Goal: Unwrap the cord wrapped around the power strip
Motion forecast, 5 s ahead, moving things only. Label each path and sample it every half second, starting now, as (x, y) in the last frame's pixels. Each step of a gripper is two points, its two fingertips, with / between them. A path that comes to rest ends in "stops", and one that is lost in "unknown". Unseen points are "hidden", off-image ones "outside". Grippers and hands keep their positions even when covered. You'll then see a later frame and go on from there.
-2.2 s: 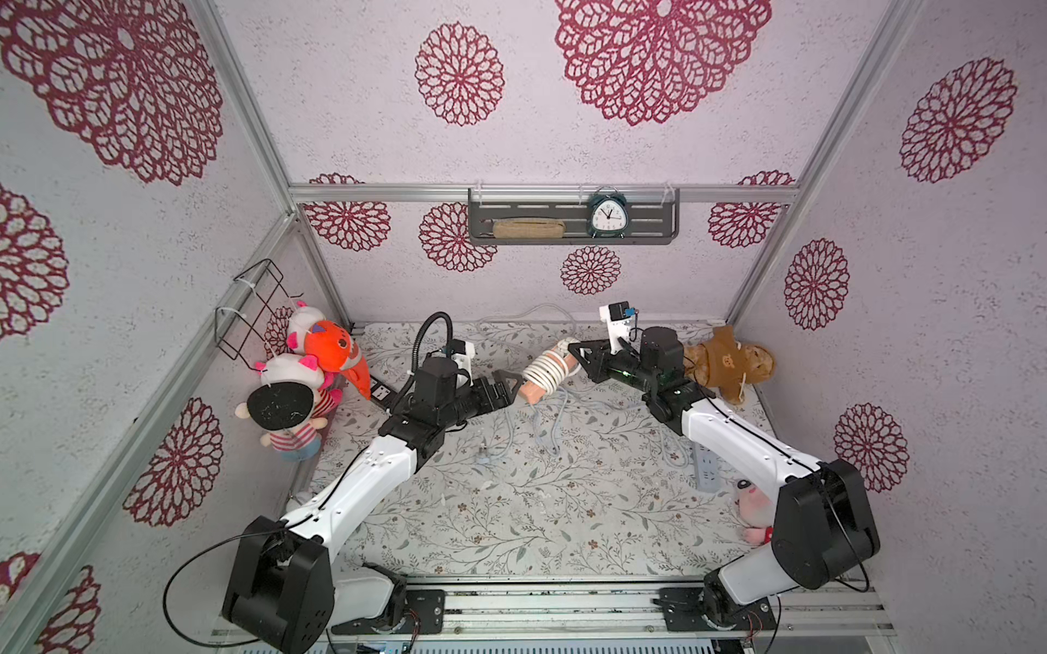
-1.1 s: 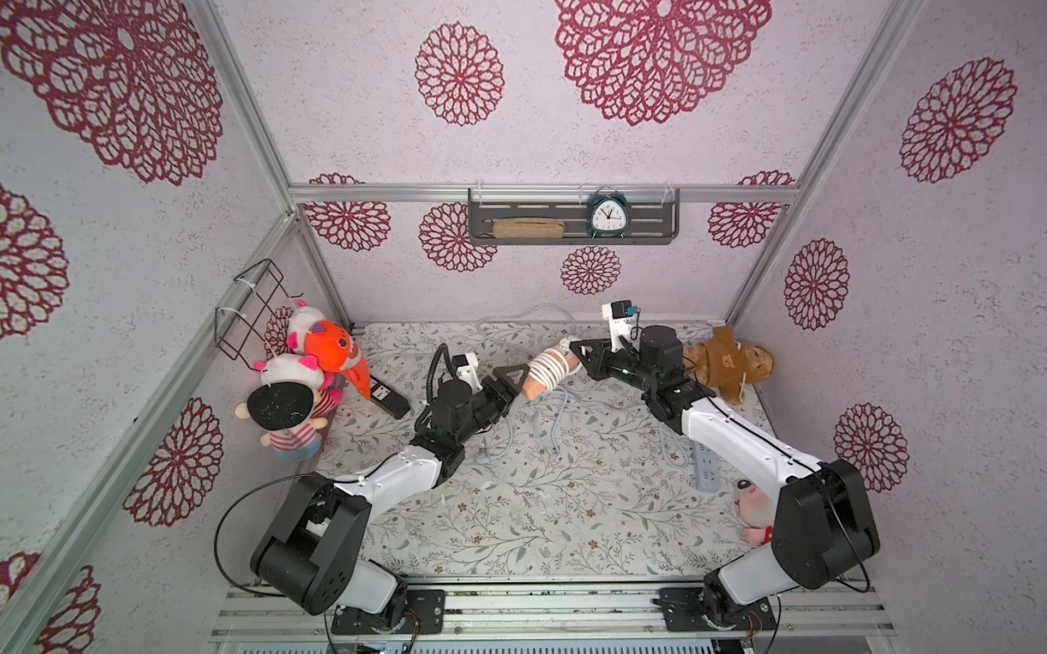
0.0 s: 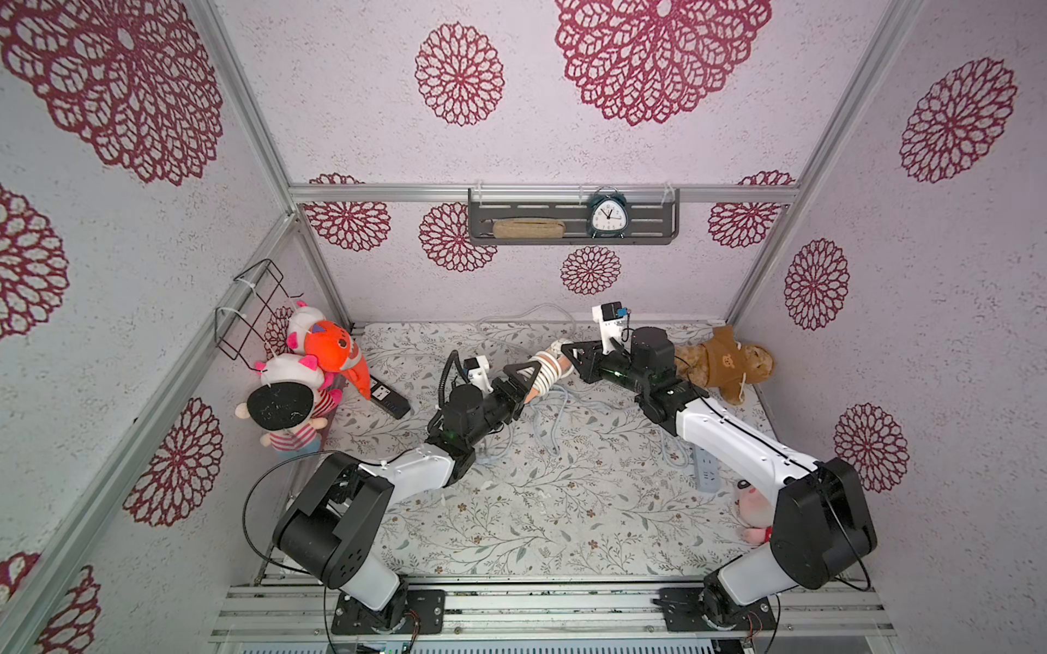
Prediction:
orange power strip with white cord: (546, 371) (540, 373) (532, 389) (530, 389) (530, 388) (531, 384) (506, 402) (514, 389) (532, 366) (542, 355) (547, 354)
robot's left gripper: (530, 387)/(539, 365) (531, 376)/(535, 367) (517, 390)/(529, 384) (517, 391)/(529, 386) (516, 390)/(529, 384) (515, 385)/(529, 379) (503, 399)/(515, 389) (485, 400)/(498, 390) (513, 362)/(521, 353) (533, 362)/(539, 353) (536, 357)/(543, 348)
robot's right gripper: (562, 347)/(567, 346) (560, 359)/(568, 356) (573, 353)/(584, 347) (550, 386)/(561, 382) (546, 390)/(557, 387) (547, 385)/(554, 383) (563, 383)/(570, 377) (577, 363)/(578, 362) (579, 353)/(590, 359) (564, 353)/(571, 362) (561, 348)/(566, 358)

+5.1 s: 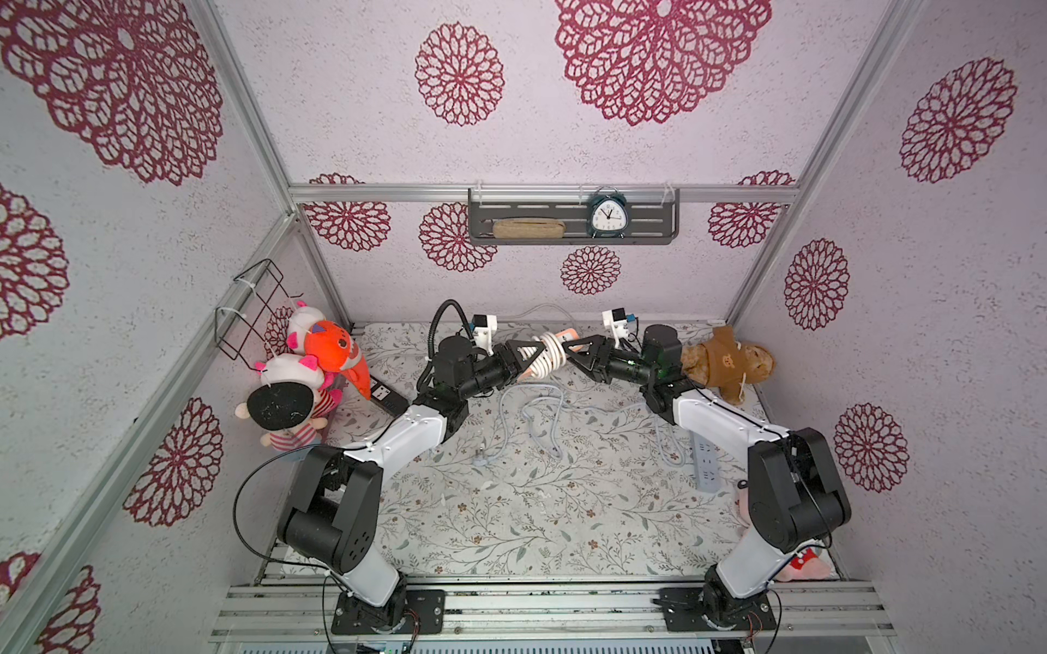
orange power strip with white cord: (548, 353) (554, 361) (556, 371) (558, 373) (554, 371) (547, 375) (543, 370) (537, 365) (530, 361) (524, 358) (518, 366)
robot's left gripper: (538, 356)/(544, 348) (556, 376)/(568, 365) (541, 383)/(559, 368) (511, 372)/(533, 363) (518, 355)/(532, 344) (526, 349)/(535, 341) (529, 344)/(533, 338) (521, 359)/(525, 352) (502, 350)/(503, 341) (497, 351)/(497, 341) (493, 354)/(494, 344)
robot's right gripper: (561, 346)/(566, 356) (560, 338)/(563, 344) (560, 343)/(563, 349) (557, 344)/(560, 350) (550, 341)/(552, 347) (540, 345)/(542, 350) (537, 341)/(538, 346) (557, 322)/(564, 334) (559, 370)/(573, 368) (523, 397)/(541, 390) (523, 391)/(524, 390)

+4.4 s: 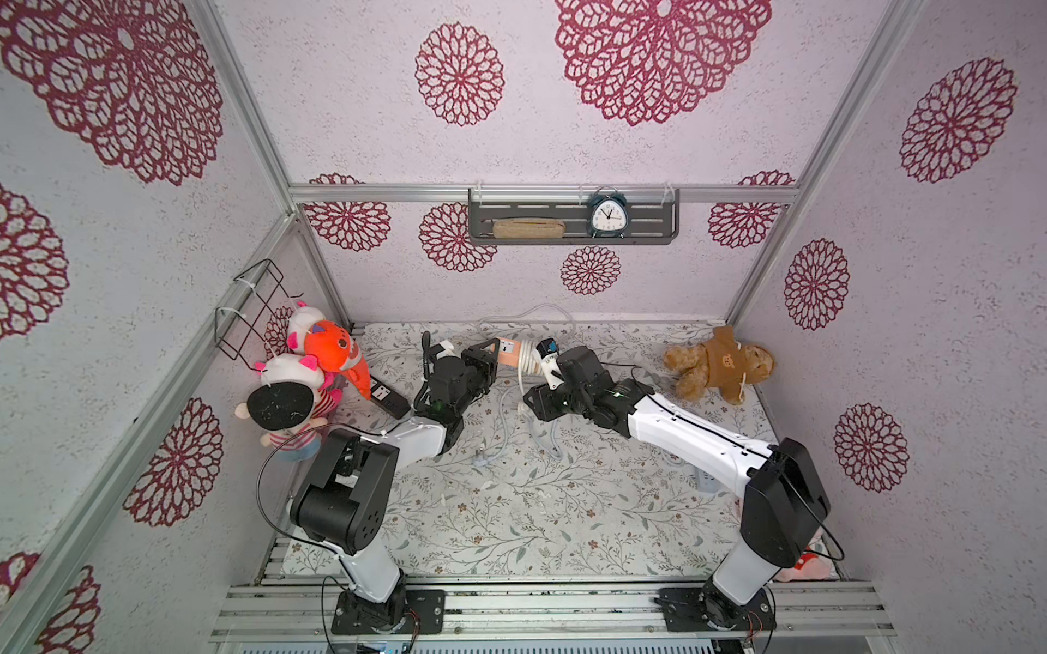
orange power strip with white cord: (525, 356) (519, 364) (513, 370) (503, 355) (495, 347) (495, 357) (493, 358) (482, 341) (487, 357) (481, 353) (450, 331)
robot's left gripper: (497, 351)/(498, 341) (495, 353)/(495, 342) (482, 366)/(483, 356) (475, 356)/(473, 346) (457, 338)/(457, 329) (467, 366)/(471, 357) (462, 350)/(462, 341) (448, 335)/(449, 326) (449, 362)/(452, 352) (465, 346)/(465, 338) (418, 332)/(417, 322)
robot's right gripper: (526, 398)/(543, 392) (521, 391)/(527, 388) (534, 364)/(536, 363) (564, 379)/(566, 378) (555, 410)/(557, 409) (573, 346)/(575, 345) (568, 377)/(570, 377) (561, 406)/(563, 405) (596, 333)/(598, 332) (601, 357)/(603, 357) (633, 408)/(636, 408)

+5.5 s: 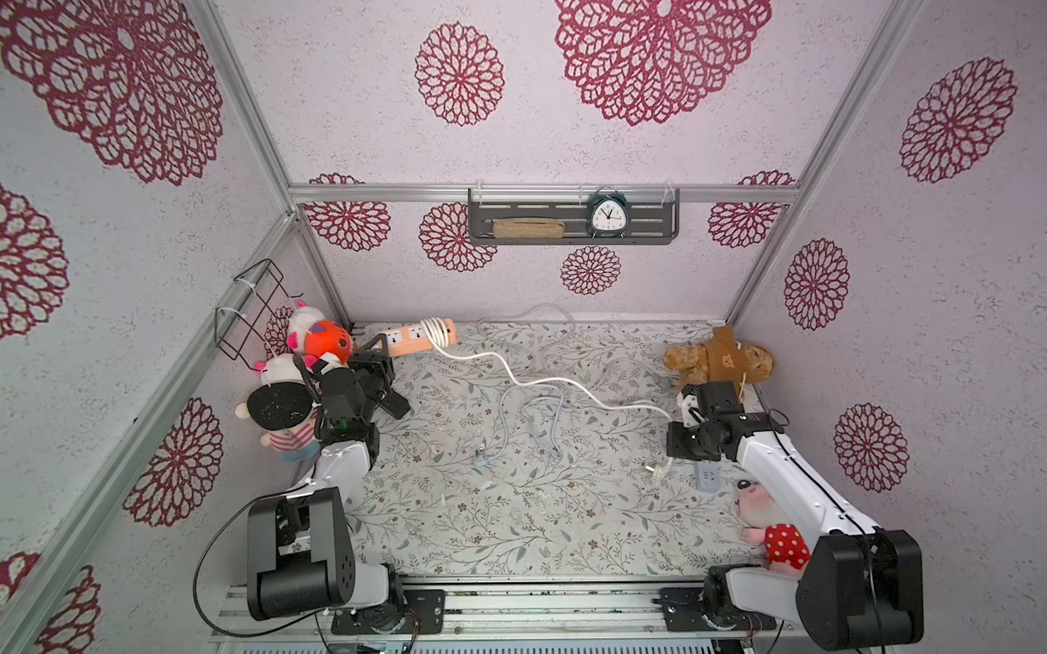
orange power strip with white cord: (419, 337) (431, 345) (456, 344) (481, 344) (491, 354) (499, 376) (494, 350) (468, 358) (469, 371) (448, 352) (424, 354)
robot's left gripper: (385, 346)/(382, 336) (413, 350)/(411, 341) (451, 341)/(450, 332) (457, 343)/(456, 333) (455, 349)/(455, 339) (473, 373)/(476, 364) (458, 349)/(457, 340) (434, 356)/(439, 346) (452, 366)/(456, 357) (407, 359)/(401, 351) (390, 365)/(382, 358)
robot's right gripper: (669, 447)/(672, 447) (658, 459)/(675, 463) (592, 404)/(617, 402) (521, 406)/(539, 401) (541, 407)/(543, 406) (573, 363)/(575, 363) (573, 413)/(575, 413) (590, 391)/(592, 390) (619, 383)/(622, 383) (640, 435)/(643, 435) (655, 455)/(658, 456)

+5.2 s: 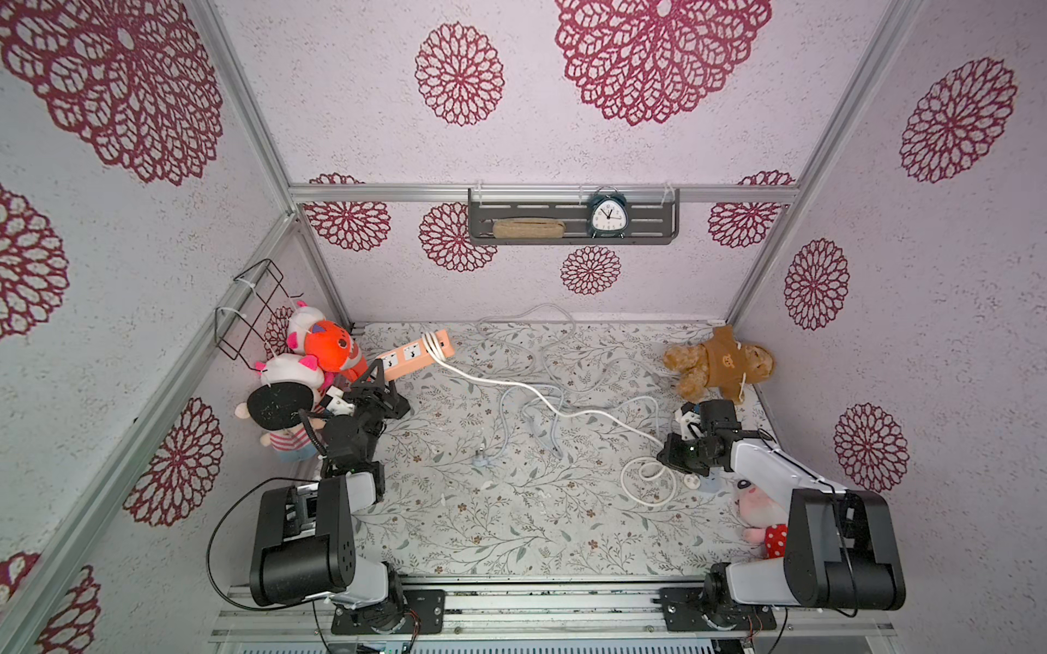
orange power strip with white cord: (414, 355) (441, 352) (485, 352) (500, 358) (495, 368) (491, 374) (495, 370) (497, 375) (487, 370) (461, 354) (443, 352)
robot's left gripper: (386, 369)/(378, 362) (408, 346)/(405, 337) (451, 355)/(450, 345) (468, 357)/(466, 347) (461, 365)/(462, 354) (456, 375)/(456, 364) (457, 371)/(456, 360) (463, 377)/(463, 367) (458, 368)/(456, 359) (423, 355)/(424, 345) (460, 362)/(462, 353)
robot's right gripper: (659, 458)/(662, 459) (648, 443)/(666, 447) (580, 412)/(599, 405) (518, 401)/(538, 387) (532, 394)/(533, 394) (526, 407)/(542, 396) (514, 404)/(520, 399) (547, 379)/(548, 378) (558, 379)/(559, 379) (575, 408)/(577, 407) (598, 379)/(600, 379)

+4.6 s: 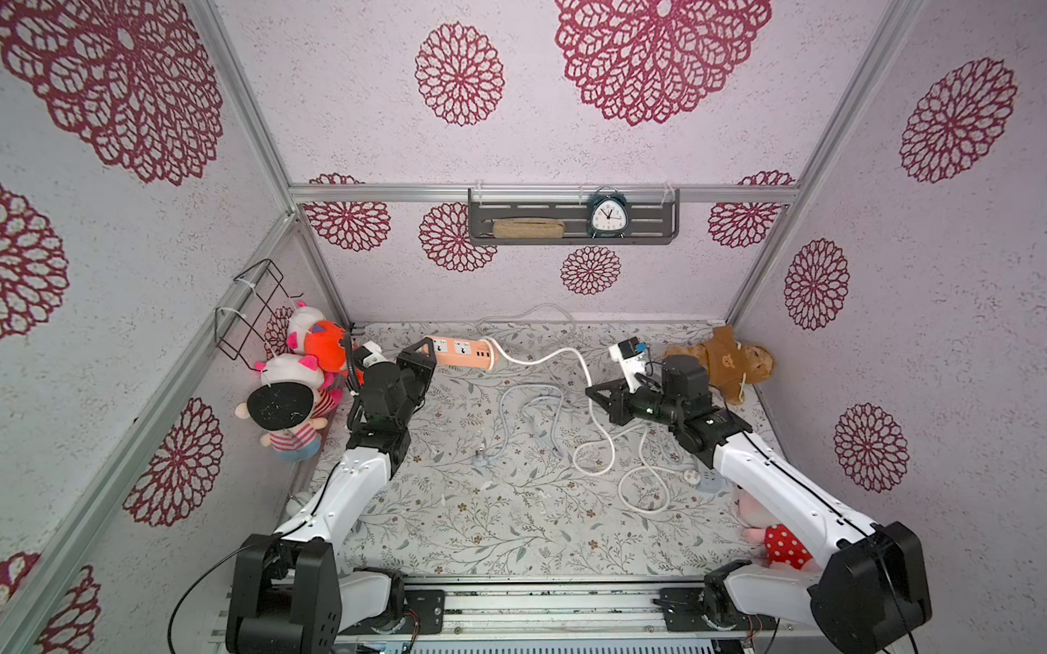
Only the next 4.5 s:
orange power strip with white cord: (461, 352) (439, 352) (388, 363) (401, 366) (433, 383) (470, 404) (470, 405) (471, 407) (478, 404) (487, 402)
robot's left gripper: (425, 351)/(428, 341) (453, 353)/(453, 344) (351, 373)/(347, 364) (359, 377)/(353, 368) (375, 383)/(375, 372) (440, 389)/(445, 379) (445, 392)/(451, 382) (444, 392)/(450, 383) (431, 397)/(451, 375) (432, 390)/(440, 382)
robot's right gripper: (587, 392)/(588, 391) (599, 388)/(600, 388) (636, 422)/(638, 422) (641, 425)/(642, 426) (627, 443)/(646, 445) (548, 402)/(568, 379) (490, 421)/(503, 391) (478, 427)/(489, 405) (481, 419)/(490, 406) (495, 421)/(502, 409)

